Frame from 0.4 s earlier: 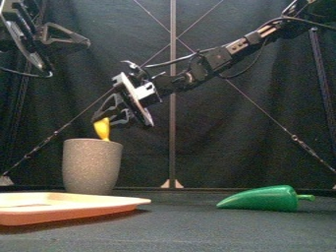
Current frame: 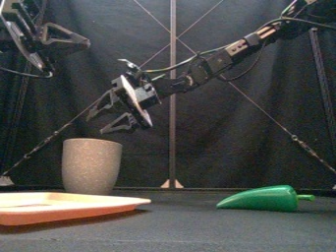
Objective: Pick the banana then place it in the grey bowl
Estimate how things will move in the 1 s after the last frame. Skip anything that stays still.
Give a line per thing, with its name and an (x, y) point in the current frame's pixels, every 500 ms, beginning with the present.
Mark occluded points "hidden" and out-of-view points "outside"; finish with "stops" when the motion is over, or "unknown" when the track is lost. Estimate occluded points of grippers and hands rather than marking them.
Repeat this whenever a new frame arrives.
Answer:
robot's left gripper: (73, 41) (73, 43) (75, 53)
robot's right gripper: (105, 116) (136, 93) (170, 73)

